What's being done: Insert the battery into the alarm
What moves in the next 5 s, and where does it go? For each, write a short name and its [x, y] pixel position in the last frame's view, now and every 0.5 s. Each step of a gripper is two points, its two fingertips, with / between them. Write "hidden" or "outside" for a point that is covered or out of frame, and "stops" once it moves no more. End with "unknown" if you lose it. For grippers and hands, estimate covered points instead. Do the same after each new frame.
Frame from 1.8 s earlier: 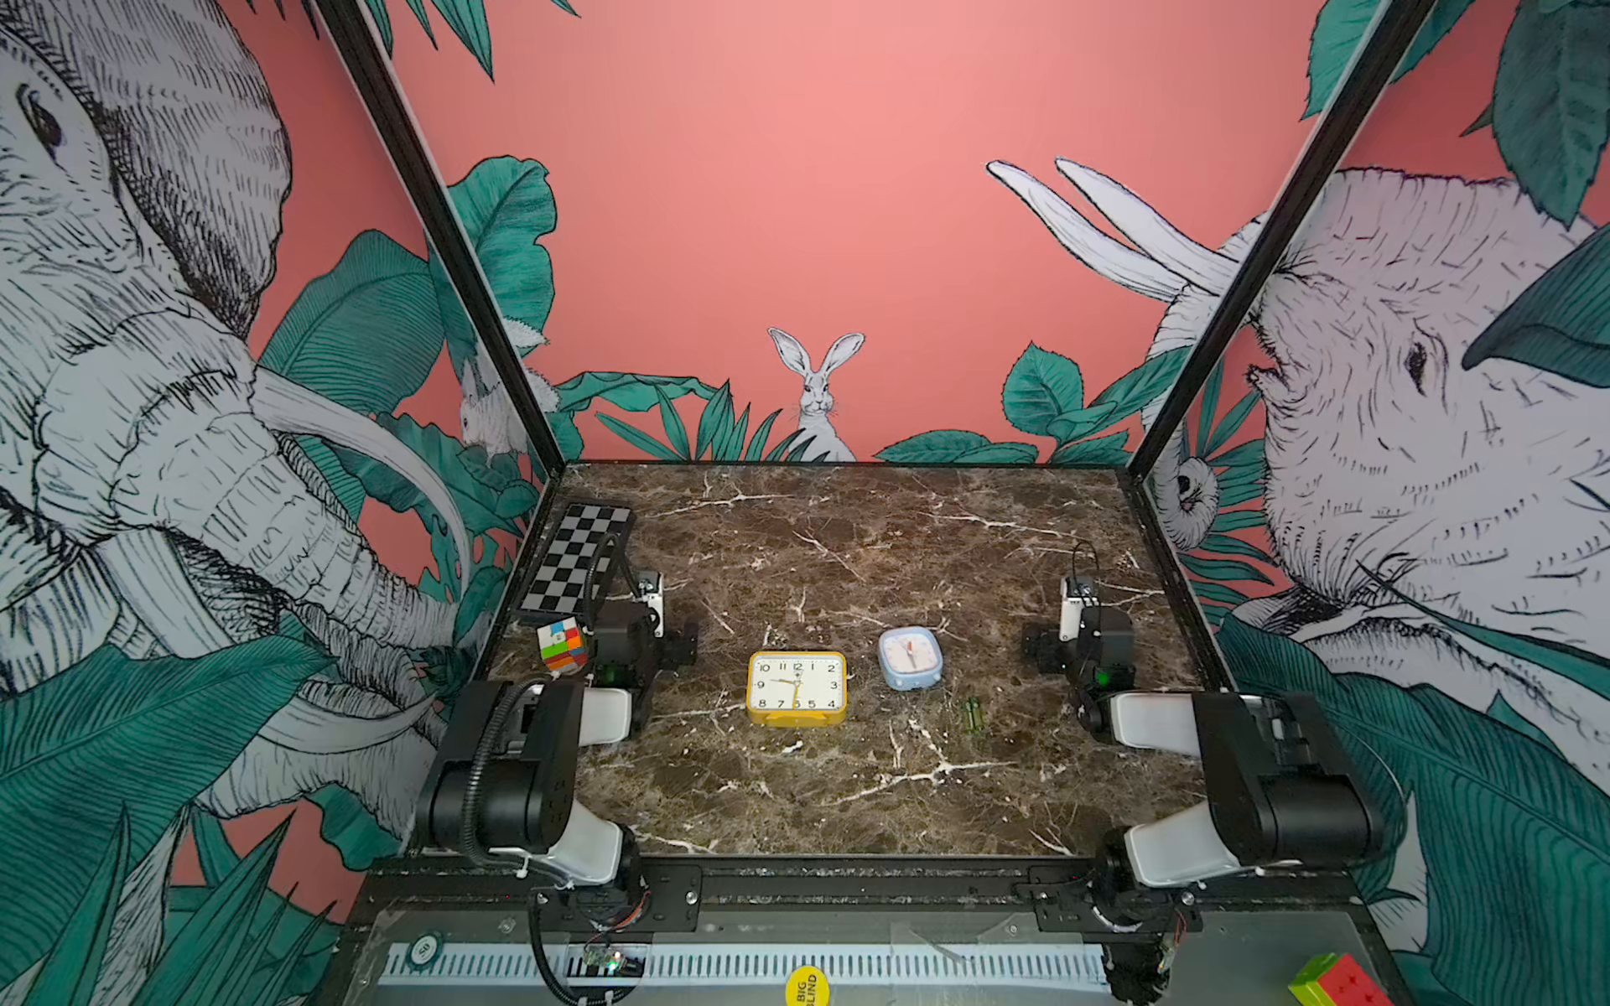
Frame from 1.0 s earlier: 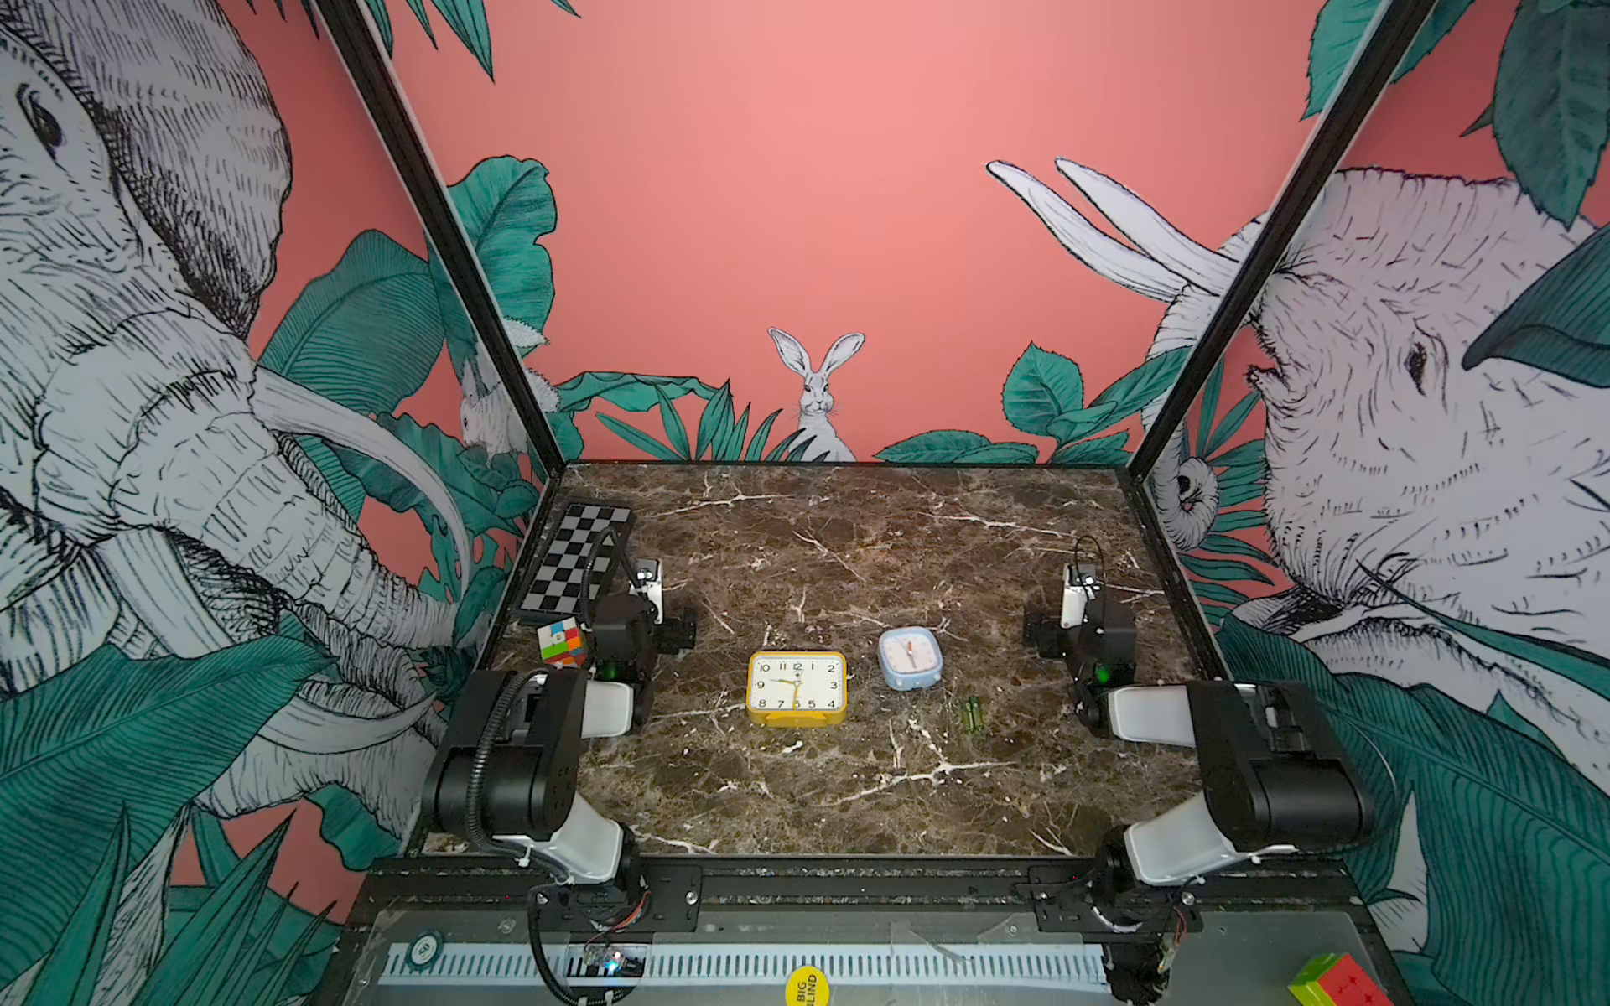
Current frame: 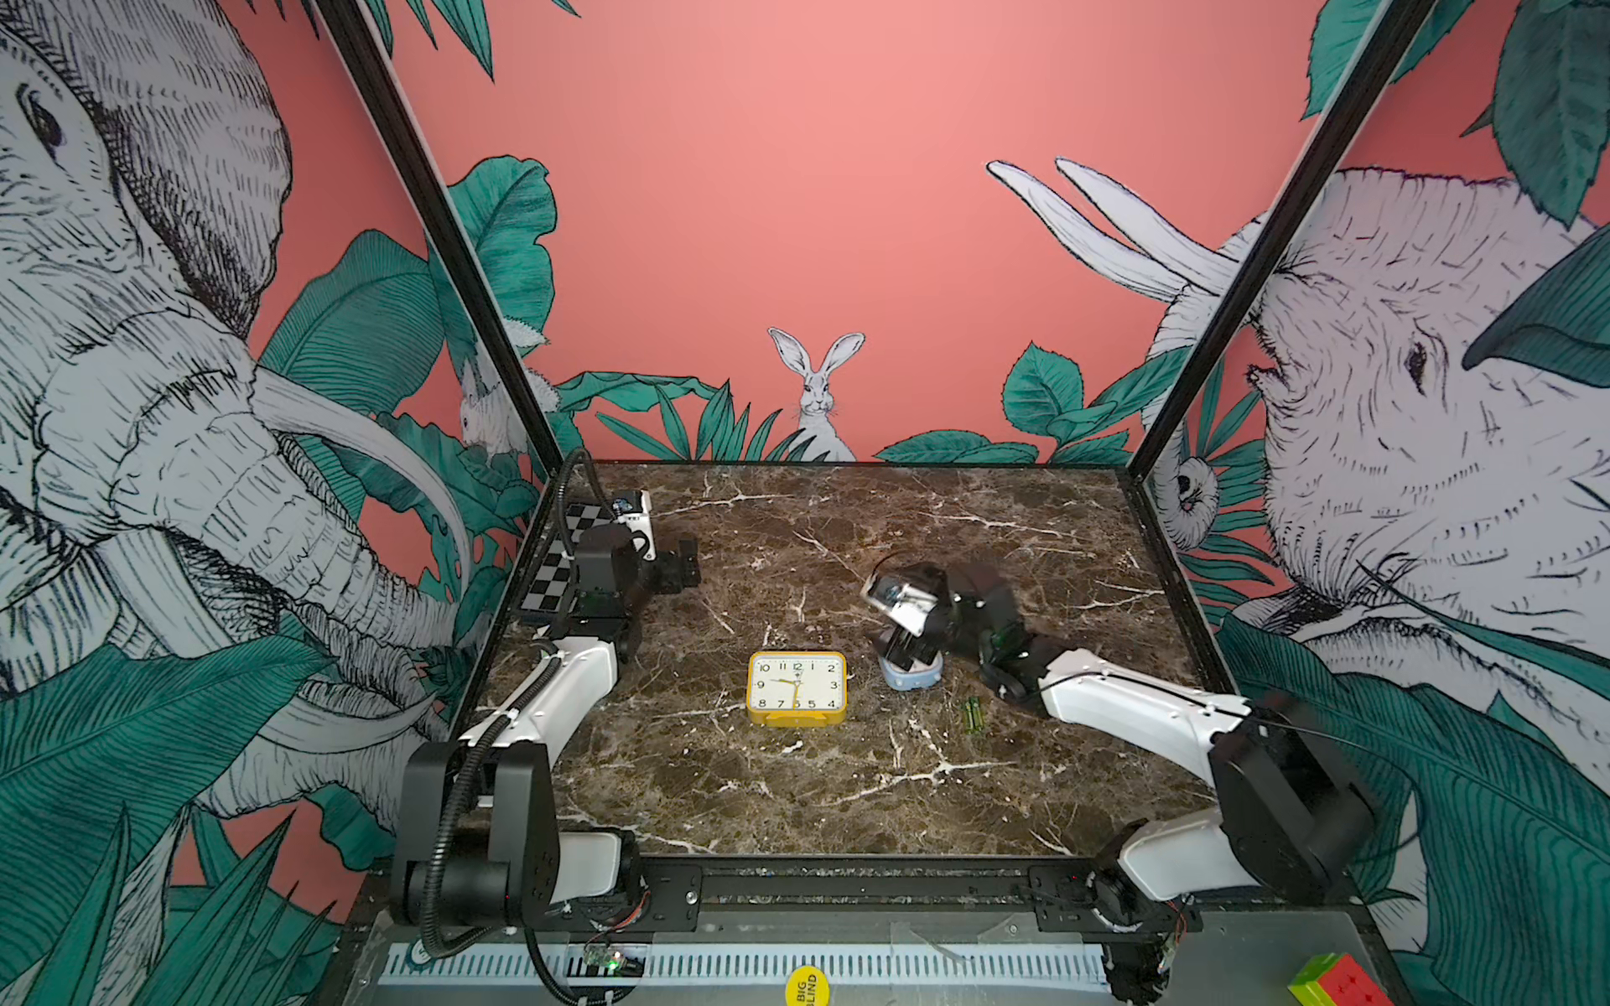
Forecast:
yellow alarm clock: [797, 687] [797, 684] [791, 664] [785, 642] [783, 622] [782, 609] stops
robot's left gripper: [634, 542]/[692, 539] [695, 595]/[742, 585] [719, 617]/[764, 605] [733, 615]/[776, 602] [746, 632]/[788, 618] [747, 617]/[782, 607] [733, 612]/[737, 611] [745, 627]/[745, 627] [753, 627]/[753, 627] stops
robot's right gripper: [876, 623]/[908, 568] [827, 747]/[818, 680] [819, 709]/[821, 647] [824, 639]/[840, 584] [810, 610]/[837, 562] [834, 591]/[865, 563] [836, 578]/[840, 576] [826, 609]/[827, 609] [819, 621]/[820, 621] [820, 621]/[821, 620] [815, 601]/[816, 600]

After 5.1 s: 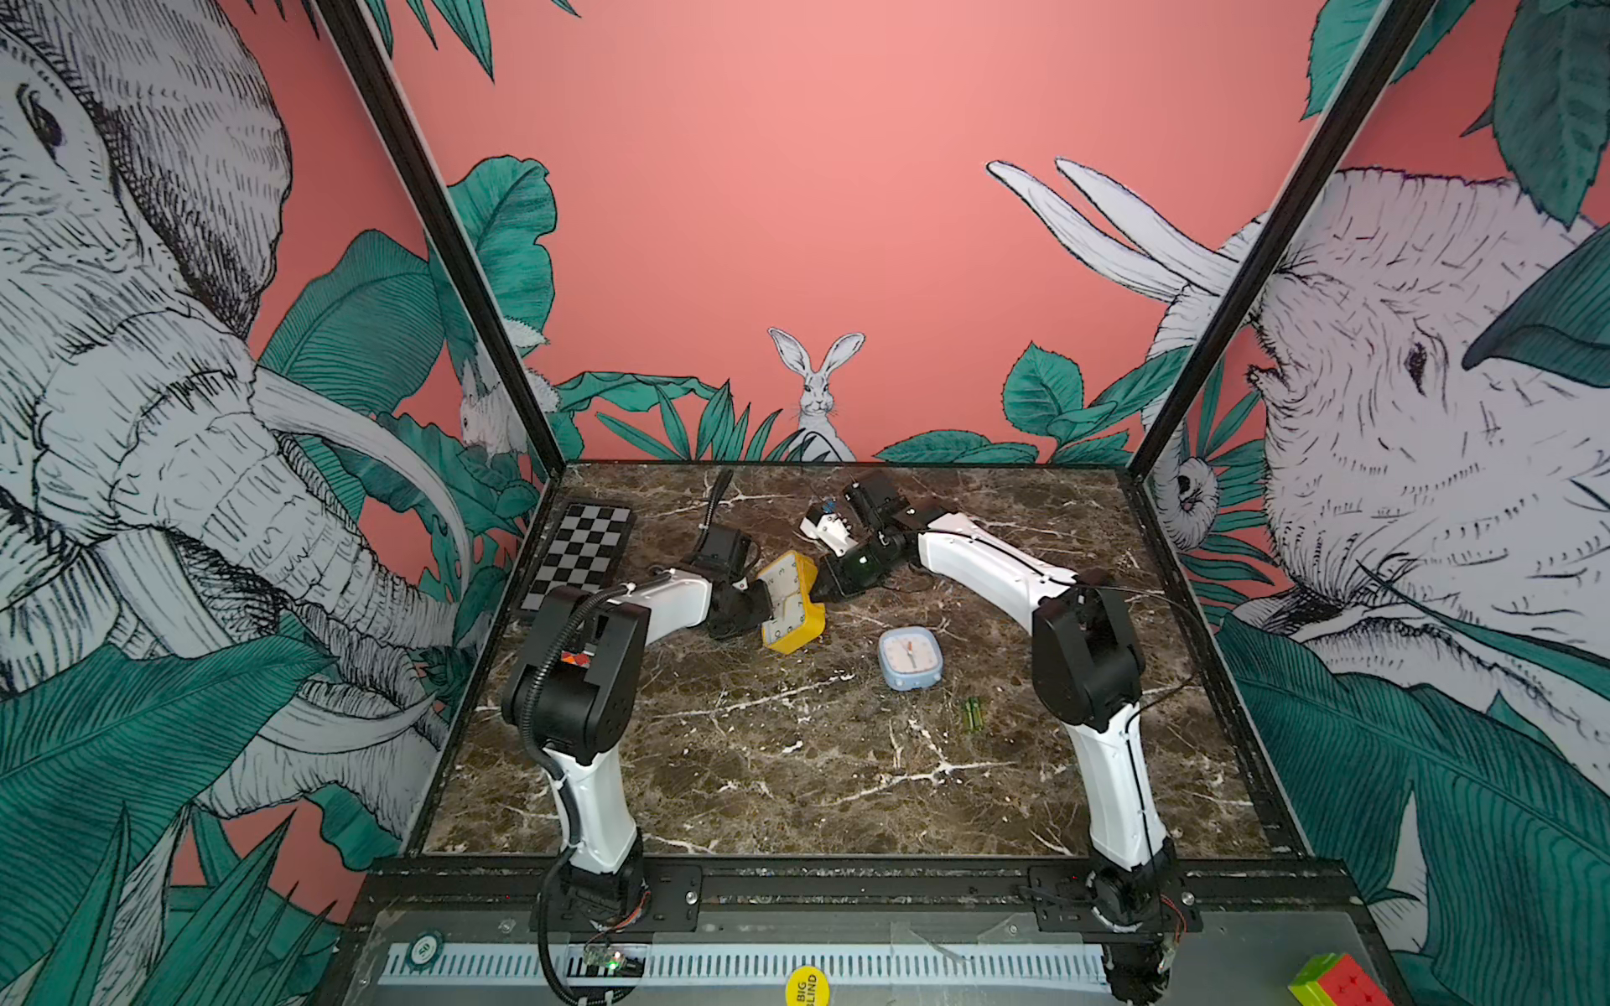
robot's left gripper: [762, 622]/[763, 622] [775, 619]/[775, 619] [758, 620]/[766, 618] [732, 591]/[753, 585] [710, 591]/[733, 585] [708, 590]/[732, 584] [701, 592]/[725, 585] [696, 596]/[718, 586] [703, 594]/[725, 585] [726, 563]/[751, 554] [761, 573]/[787, 567]
robot's right gripper: [810, 600]/[812, 600] [793, 604]/[794, 604] [787, 597]/[788, 596] [781, 581]/[812, 568] [776, 614]/[811, 596] [788, 614]/[807, 602] [802, 616]/[815, 598] [804, 633]/[805, 609] [805, 648]/[803, 613] [811, 667]/[813, 607] [826, 649]/[843, 593]

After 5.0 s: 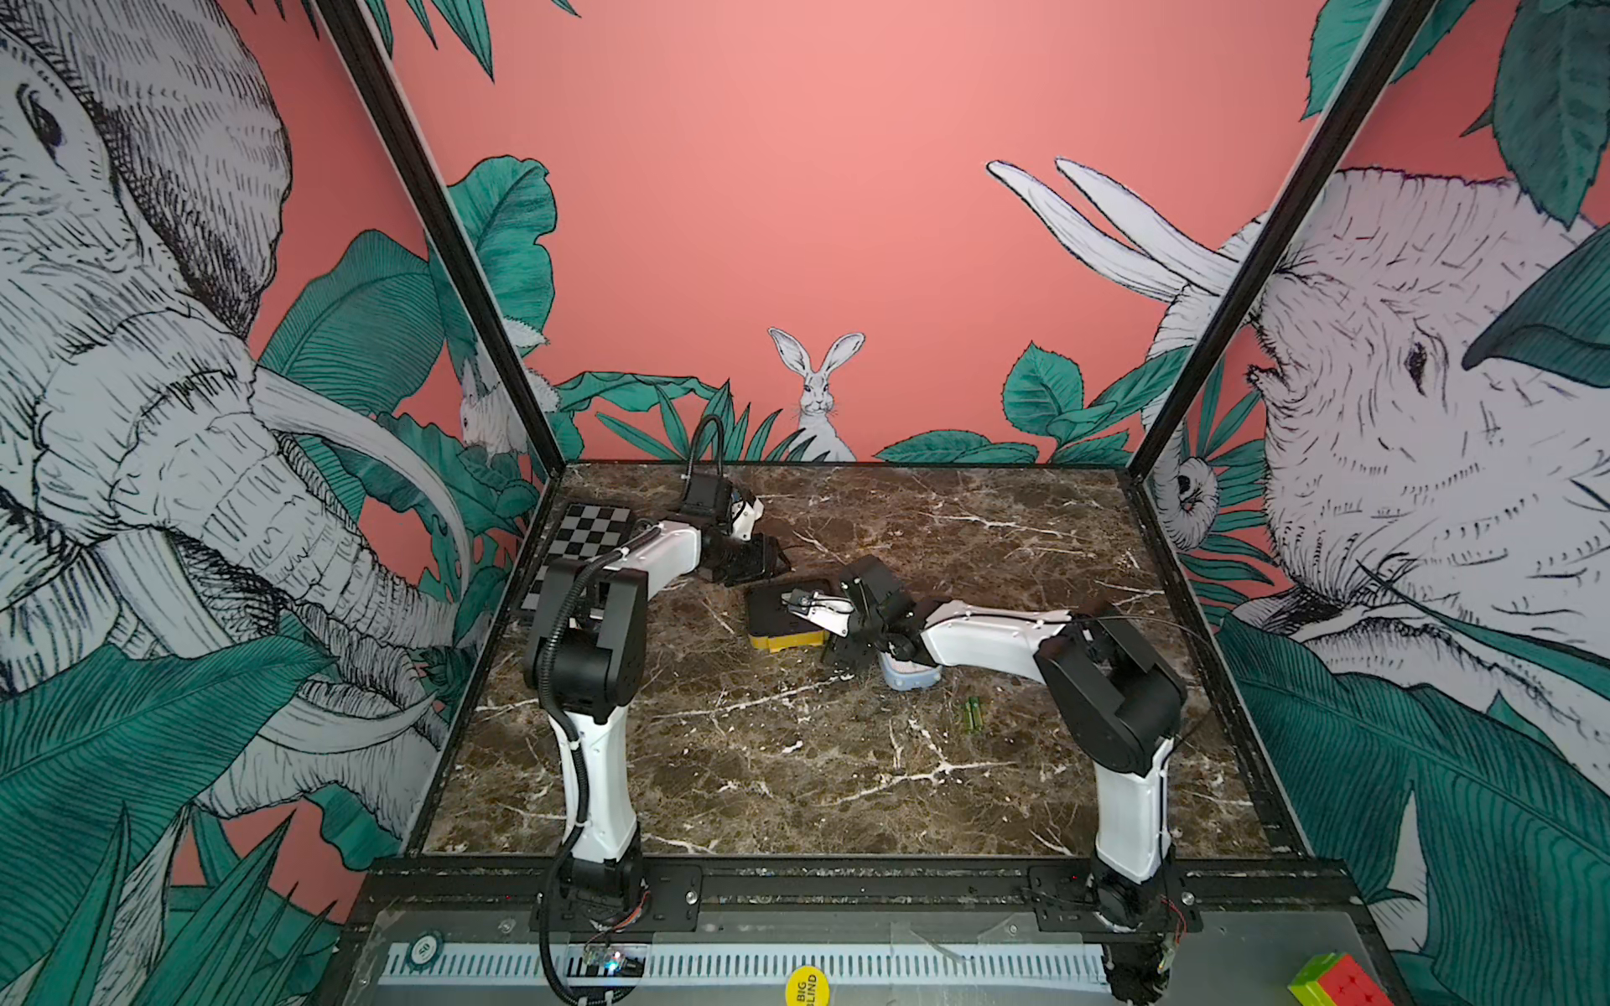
black battery cover: [792, 619] [805, 611] [828, 599] stops
robot's left gripper: [762, 573]/[788, 568] [761, 604]/[786, 597] [778, 618]/[801, 607] [761, 600]/[784, 591] [764, 610]/[783, 602] [768, 608]/[781, 603] stops
robot's right gripper: [826, 649]/[844, 594] [827, 598]/[860, 554] [831, 578]/[870, 549] [829, 578]/[850, 573] [808, 593]/[823, 590] [813, 600]/[827, 596] [812, 600]/[827, 595] [804, 602]/[828, 595] [803, 599]/[825, 597] [809, 592]/[824, 596] [814, 589]/[824, 594]

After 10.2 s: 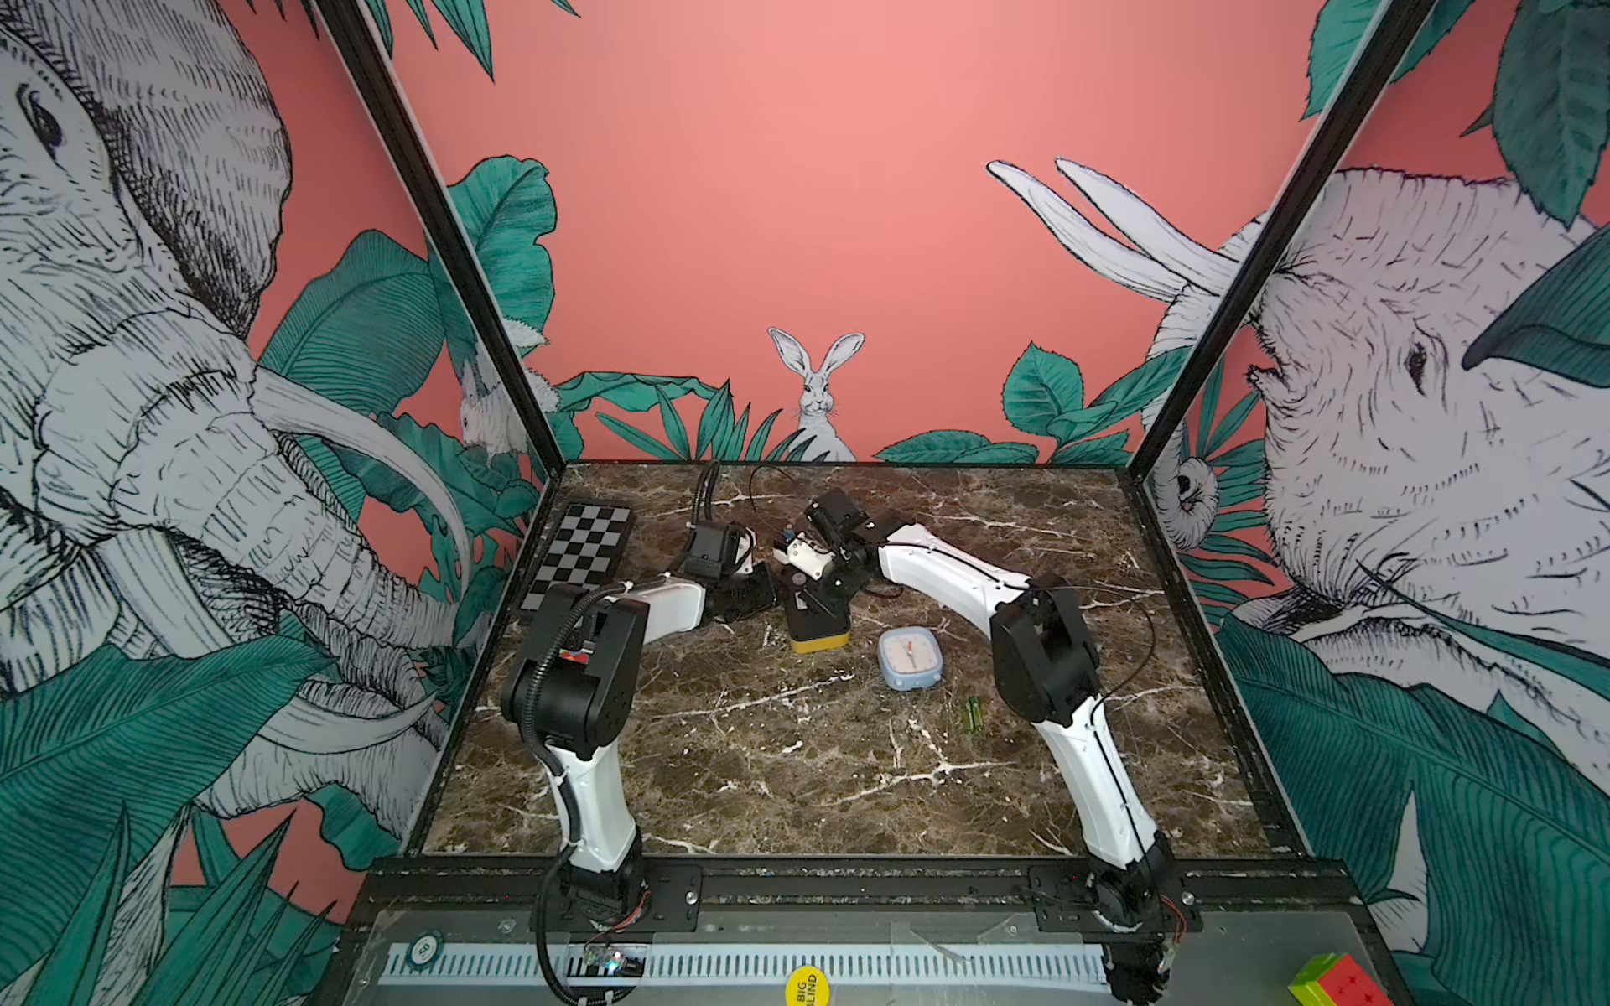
black battery cover: hidden hidden hidden hidden hidden [874, 568] [920, 581] [928, 583] stops
robot's right gripper: [812, 607]/[819, 599] [814, 603]/[818, 598] [813, 603]/[815, 601] [810, 601]/[811, 600] [817, 597]/[818, 596] [868, 561]/[870, 560] [917, 585]/[918, 584] [912, 587]/[931, 584] [929, 593]/[951, 590] [968, 676]/[985, 674] [973, 704]/[986, 702]

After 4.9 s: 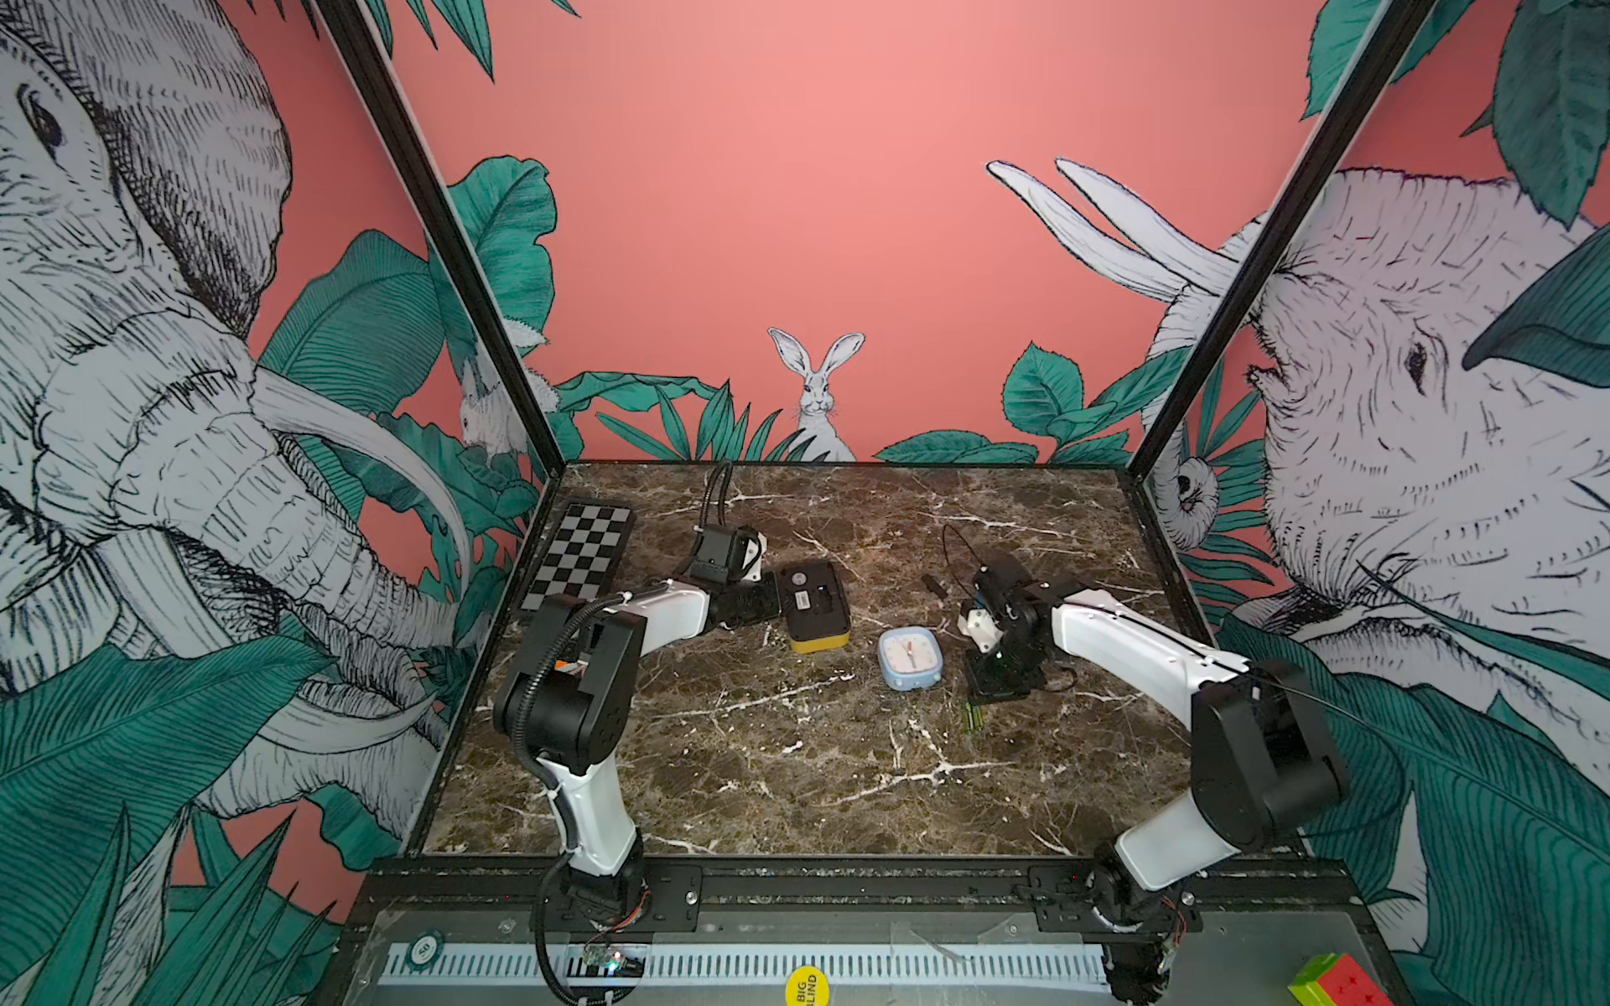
green battery: [971, 714] [965, 714] [947, 716] [929, 717] [920, 719] [916, 719] [913, 719] [913, 719] [926, 675] [932, 642] [929, 623]
robot's left gripper: [782, 604]/[794, 600] [783, 603]/[796, 600] [782, 603]/[795, 599] [778, 600]/[794, 597] [777, 603]/[793, 600] [774, 605]/[790, 602] [770, 608]/[787, 606] [770, 609]/[786, 606] [777, 591]/[795, 591] [824, 590]/[835, 603] [896, 642]/[894, 660]
robot's right gripper: [972, 702]/[986, 700] [973, 716]/[987, 715] [974, 713]/[990, 712] [963, 703]/[988, 701] [941, 698]/[966, 692] [908, 713]/[934, 706] [908, 717]/[928, 710] [916, 717]/[924, 714] [921, 705]/[927, 702] [927, 630]/[933, 631] [924, 621]/[929, 623]

